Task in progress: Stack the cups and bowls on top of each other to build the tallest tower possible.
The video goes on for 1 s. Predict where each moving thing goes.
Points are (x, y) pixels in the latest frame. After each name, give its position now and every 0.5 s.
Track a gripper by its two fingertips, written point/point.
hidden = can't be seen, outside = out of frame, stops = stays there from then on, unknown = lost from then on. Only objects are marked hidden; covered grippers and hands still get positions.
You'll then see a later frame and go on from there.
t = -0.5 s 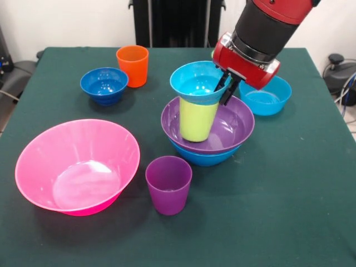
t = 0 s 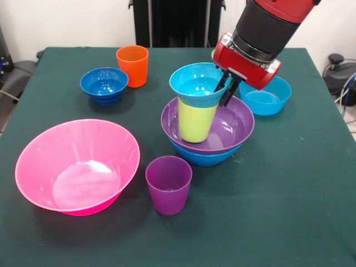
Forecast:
gripper: (220, 104)/(220, 104) (217, 105)/(217, 105) (211, 103)/(211, 103)

